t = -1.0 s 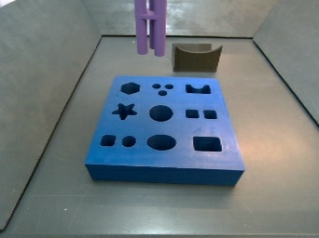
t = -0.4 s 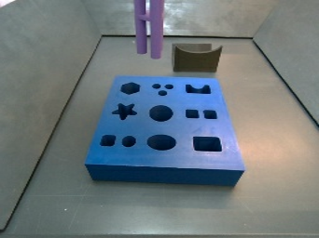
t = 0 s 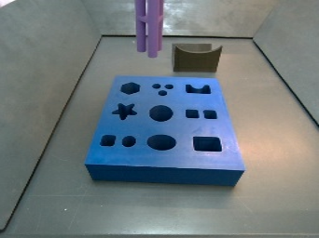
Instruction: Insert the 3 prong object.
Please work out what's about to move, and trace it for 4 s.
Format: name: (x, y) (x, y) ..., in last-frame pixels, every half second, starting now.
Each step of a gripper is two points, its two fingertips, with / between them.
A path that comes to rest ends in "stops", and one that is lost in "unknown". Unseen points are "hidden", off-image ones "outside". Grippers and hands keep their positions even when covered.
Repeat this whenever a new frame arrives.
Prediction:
purple three-prong peg: (150, 10) (151, 16) (161, 28) (161, 36) (160, 45) (164, 48) (163, 61) (157, 76) (156, 79)
blue block with shaped holes: (165, 127) (165, 127) (165, 127) (165, 127) (165, 127) (165, 127) (164, 128) (161, 134) (160, 135)
gripper: outside outside (164, 2)/outside (165, 12)/(152, 6) (163, 31)/(150, 24) (168, 31)/(154, 25) (168, 45)/(153, 39) (160, 64)/(146, 56) (159, 67)/(145, 59)

